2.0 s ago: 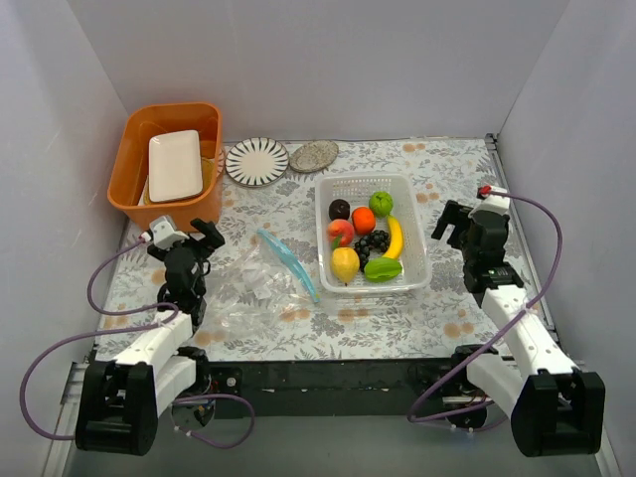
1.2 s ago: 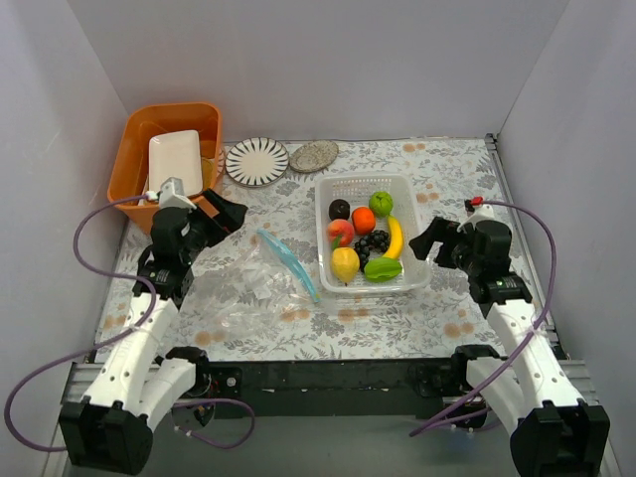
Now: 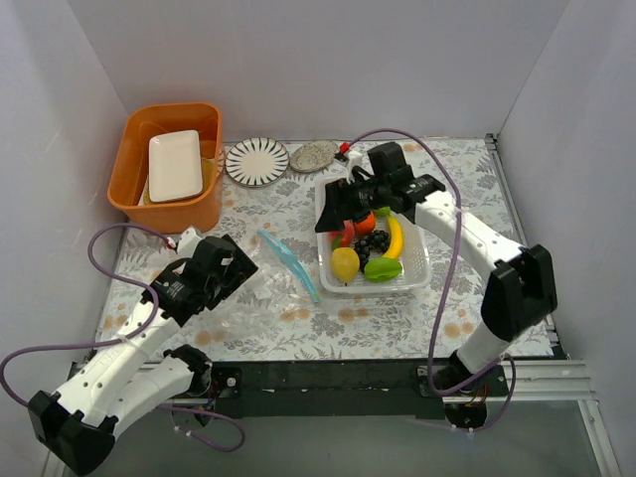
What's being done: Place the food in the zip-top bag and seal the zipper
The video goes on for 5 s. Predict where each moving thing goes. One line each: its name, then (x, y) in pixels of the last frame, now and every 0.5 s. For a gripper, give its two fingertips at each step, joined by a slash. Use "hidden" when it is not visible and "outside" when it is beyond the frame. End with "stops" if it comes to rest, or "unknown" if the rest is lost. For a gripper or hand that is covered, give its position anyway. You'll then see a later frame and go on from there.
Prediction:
clear zip-top bag with blue zipper: (258, 282) (258, 282) (258, 282) (261, 282) (261, 280) (255, 277) (244, 269) (247, 273) stops
white plastic basket: (372, 234) (372, 234) (372, 234) (372, 234) (372, 234) (372, 234) (372, 234) (375, 234) (383, 234) (394, 235) (395, 235)
bunch of dark grapes: (371, 246) (371, 246) (371, 246) (371, 246) (371, 246) (371, 246) (371, 246) (374, 246) (381, 247) (390, 247) (391, 246)
peach: (340, 233) (340, 233) (340, 233) (340, 233) (340, 233) (340, 233) (340, 232) (344, 232) (354, 233) (364, 236) (365, 236)
round green fruit: (381, 204) (381, 204) hidden (381, 204) (381, 204) (381, 204) (381, 204) (383, 204) hidden (395, 204) hidden
banana: (395, 238) (395, 238) (395, 238) hidden hidden (395, 238) (395, 238) (397, 238) (404, 239) (413, 240) (413, 241)
round yellow fruit: (345, 263) (345, 263) (345, 263) (345, 263) (345, 263) (345, 263) (345, 263) (348, 262) (356, 264) (367, 266) (368, 266)
green starfruit: (383, 269) (383, 269) (383, 269) (383, 269) (383, 269) (383, 269) (383, 269) (386, 269) (393, 269) (401, 270) (401, 270)
robot's left gripper: (224, 289)/(252, 264) (190, 285)/(213, 255) (192, 289)/(213, 259) (198, 287)/(218, 258) (207, 281)/(216, 267) (205, 266)/(206, 265) (194, 254)/(195, 252) (170, 251)/(192, 226) (195, 223)/(219, 200) (234, 234)/(262, 216) (275, 250)/(305, 235)
robot's right gripper: (314, 229)/(332, 219) (281, 214)/(297, 204) (271, 221)/(287, 211) (267, 248)/(281, 237) (271, 246)/(272, 245) (276, 239)/(276, 239) (273, 235)/(273, 235) (273, 233)/(288, 232) (296, 228)/(313, 224) (314, 244)/(332, 238) (332, 223)/(352, 217)

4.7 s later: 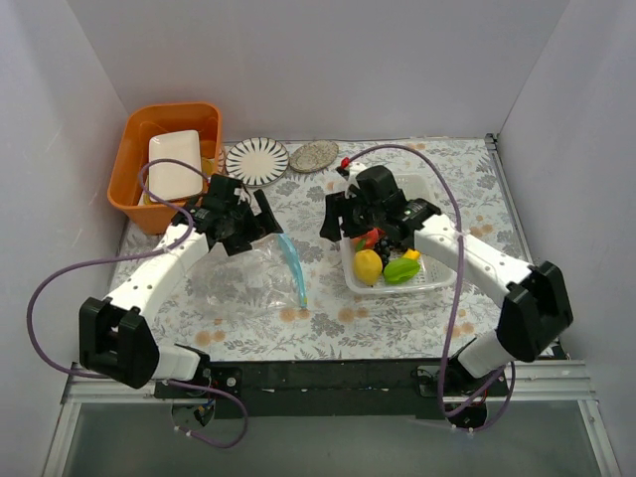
clear zip-top bag with blue zipper: (247, 273) (247, 273) (247, 273) (246, 273) (246, 270) (251, 262) (256, 258) (259, 258) (257, 255) stops
robot's left gripper: (252, 247)/(282, 230) (278, 258)/(308, 244) (285, 256)/(303, 249) (289, 257)/(294, 256) (288, 258)/(290, 257) (289, 237)/(291, 237) (295, 241)/(297, 240) (288, 242)/(292, 240) (280, 235)/(303, 224) (285, 240)/(304, 231) (283, 237)/(284, 236)
robot's right gripper: (320, 233)/(340, 227) (346, 225)/(366, 219) (353, 228)/(373, 222) (353, 229)/(373, 223) (349, 236)/(368, 230) (319, 244)/(332, 240) (302, 242)/(313, 240) (307, 239)/(307, 239) (300, 243)/(300, 243) (301, 242)/(301, 242) (305, 241)/(305, 241)

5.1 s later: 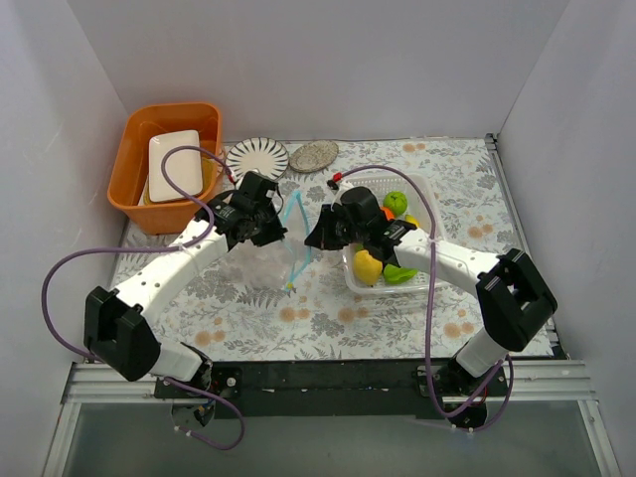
bunch of dark grapes: hidden (391, 246) (391, 246) (391, 246) (393, 247) (383, 234) (333, 237) (305, 245) (298, 251) (285, 263) (274, 269)
robot's left gripper: (280, 236)/(281, 235) (251, 233)/(253, 232) (270, 232)/(271, 232) (278, 235)/(279, 234) (278, 236)/(279, 236) (278, 236)/(279, 236) (281, 237)/(282, 237) stops
robot's right gripper: (307, 241)/(307, 241) (310, 239)/(312, 239) (343, 213)/(364, 210) (377, 242)/(399, 243) (386, 249)/(389, 249) (390, 226)/(393, 226) (324, 239)/(326, 237) (295, 246)/(297, 245) (288, 250)/(290, 248) (282, 245)/(293, 238) (305, 235)/(323, 227)

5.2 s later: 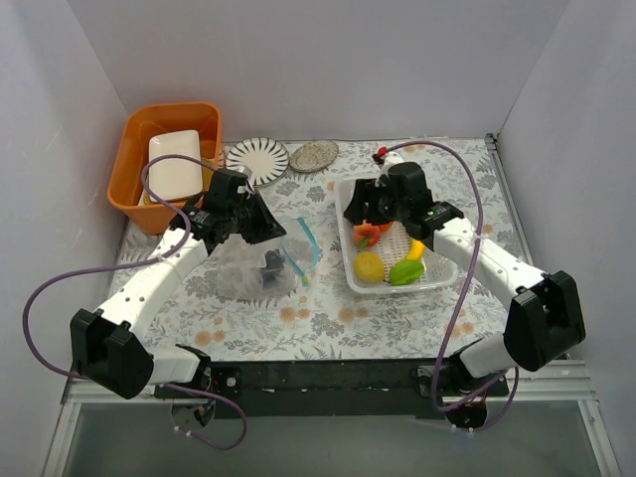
clear zip-top bag with blue zipper: (264, 260) (263, 261) (263, 261) (263, 261) (263, 261) (263, 261) (272, 257) (273, 250) stops
peach: (366, 234) (366, 234) (366, 233) (364, 229) (358, 223) (311, 244) (280, 246) (276, 258) (273, 259) (270, 264) (270, 267)
robot's left gripper: (284, 232)/(285, 231) (286, 237)/(287, 236) (287, 237)/(288, 236) (286, 237)/(288, 236) (286, 237)/(288, 236) (286, 237)/(288, 236) (283, 229)/(285, 228) (276, 221)/(277, 220) (249, 194)/(250, 193) (253, 209)/(255, 208) (274, 221)/(275, 221)
robot's right gripper: (344, 214)/(364, 212) (356, 229)/(381, 230) (356, 235)/(378, 235) (356, 233)/(376, 233) (348, 227)/(368, 225) (304, 249)/(321, 245) (275, 248)/(288, 243) (286, 236)/(307, 224) (352, 230)/(379, 228) (376, 219)/(406, 219) (370, 219)/(397, 215)

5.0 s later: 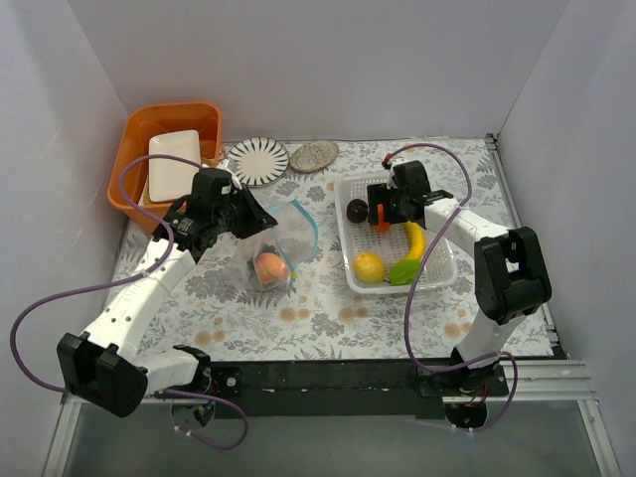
orange: (381, 219) (378, 218) (377, 218) (377, 218) (370, 221) (328, 228) (298, 233) (287, 242) (284, 249) stops
robot's right gripper: (370, 219)/(396, 215) (372, 214)/(389, 211) (367, 217)/(390, 213) (369, 220)/(386, 216) (366, 223)/(384, 219) (319, 231)/(334, 226) (289, 237)/(304, 231) (284, 228)/(307, 218) (358, 199)/(389, 198) (380, 209)/(411, 208) (381, 211)/(409, 208)

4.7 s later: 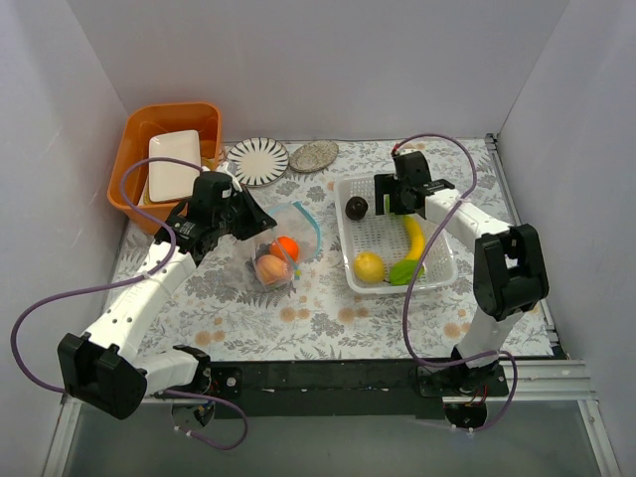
round green fruit: (396, 203) (396, 204) (395, 208) (393, 211) (385, 218) (371, 230) (353, 240) (337, 237) (318, 237) (299, 238) (291, 244)
robot's right gripper: (380, 210)/(410, 207) (384, 207)/(412, 204) (385, 203)/(406, 200) (382, 210)/(404, 209) (376, 216)/(396, 214) (363, 227)/(383, 226) (346, 238)/(365, 235) (329, 235)/(347, 231) (311, 242)/(329, 237) (292, 242)/(310, 235) (271, 237)/(293, 229)

